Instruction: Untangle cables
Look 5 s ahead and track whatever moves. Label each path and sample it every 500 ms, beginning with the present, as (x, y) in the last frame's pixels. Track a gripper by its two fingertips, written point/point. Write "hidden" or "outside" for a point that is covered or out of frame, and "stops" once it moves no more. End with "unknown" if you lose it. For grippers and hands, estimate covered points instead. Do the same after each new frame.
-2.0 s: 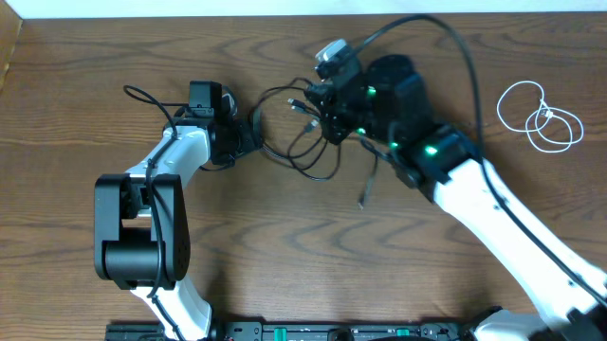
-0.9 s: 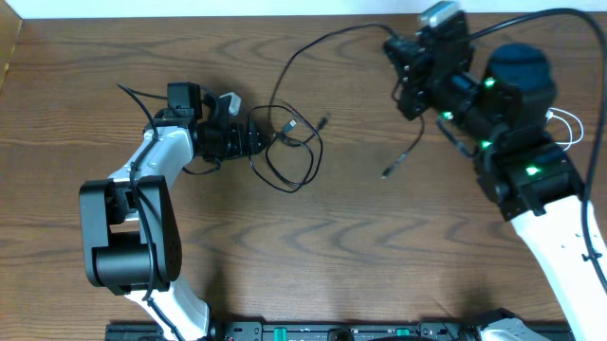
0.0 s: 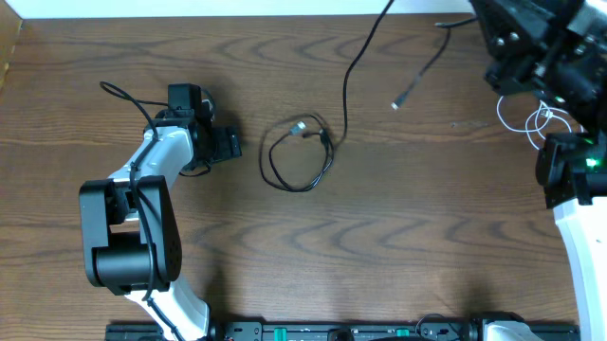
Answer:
long black cable: (398, 52) (417, 76) (474, 66) (520, 87) (539, 116) (516, 116) (507, 136) (507, 142) (513, 140) (518, 138) (518, 138)
robot's right gripper: outside outside outside outside outside (593, 57)/(593, 57) (560, 76)/(564, 87) (544, 102)/(562, 131) (468, 114)/(468, 114) (367, 104)/(367, 104) (322, 135)/(337, 126)

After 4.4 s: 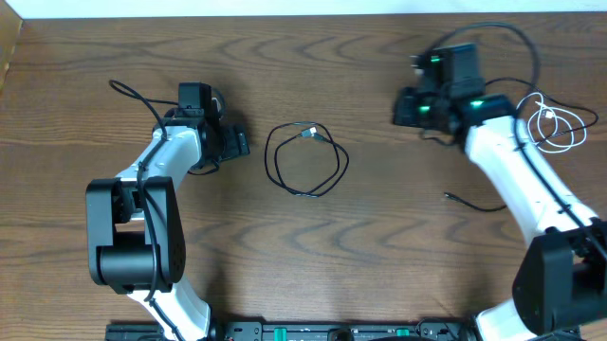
coiled black USB cable: (306, 158) (306, 158) (306, 158) (306, 158) (306, 158) (306, 158) (307, 161) (324, 155) (355, 145) (410, 136) (458, 126)
robot's right gripper: (386, 105)/(386, 105) (323, 129)/(341, 120) (332, 143)/(334, 141) (332, 132)/(335, 129) (324, 121)/(342, 108) (327, 140)/(339, 130) (335, 146)/(335, 146) (350, 122)/(350, 122) (407, 91)/(407, 91) (526, 77)/(526, 77) (486, 84)/(527, 92)

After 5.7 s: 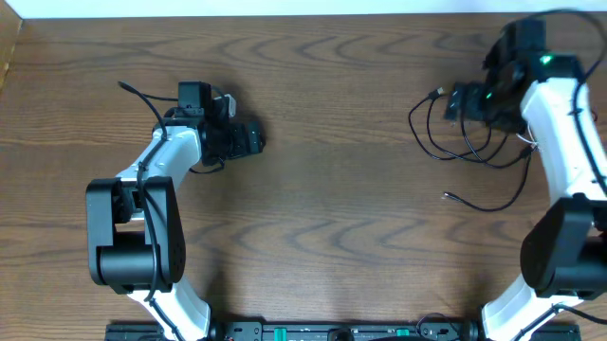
robot's left gripper: (230, 150)/(265, 142) (232, 149)/(267, 142) (232, 149)/(267, 142) (232, 148)/(266, 140) (190, 106)/(235, 100) (192, 146)/(236, 139) (215, 148)/(255, 147) (225, 157)/(266, 167) (225, 177)/(265, 188) (228, 184)/(268, 196) (230, 194)/(268, 206)
robot's right gripper: (443, 116)/(488, 126) (404, 136)/(445, 141) (400, 142)/(441, 146) stops

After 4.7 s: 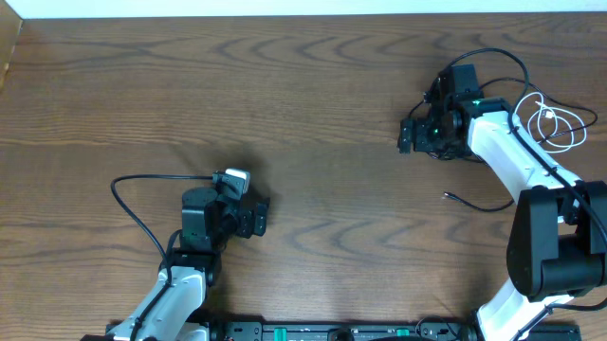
robot's left gripper: (229, 188)/(268, 199) (230, 198)/(269, 210) (230, 205)/(268, 217) (230, 206)/(268, 218) (230, 206)/(268, 218) (230, 206)/(268, 219) (229, 210)/(268, 222) (227, 214)/(266, 226) (218, 197)/(261, 211) (214, 191)/(259, 206) (210, 188)/(257, 201)

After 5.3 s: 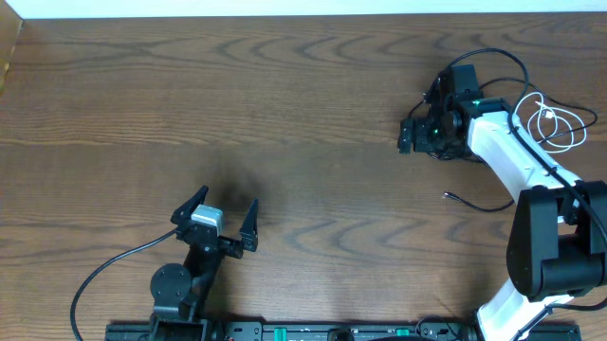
robot's right gripper: (400, 142)/(441, 146) (400, 142)/(441, 146) (400, 142)/(441, 146) (400, 142)/(441, 146) (400, 142)/(441, 146) (399, 142)/(440, 146) (371, 131)/(416, 124) (374, 131)/(423, 119) (378, 173)/(424, 162) (396, 246)/(438, 237) (403, 258)/(444, 250)

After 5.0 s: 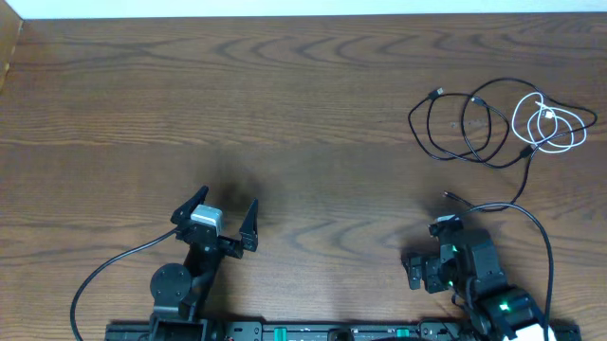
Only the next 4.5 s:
robot's right gripper: (403, 258)/(444, 250) (406, 240)/(448, 230) (430, 219)/(475, 215) (433, 212)/(479, 208) (442, 191)/(492, 183) (441, 189)/(491, 180) (435, 195)/(482, 188) (435, 195)/(484, 188) (432, 199)/(485, 184) (449, 192)/(501, 188)

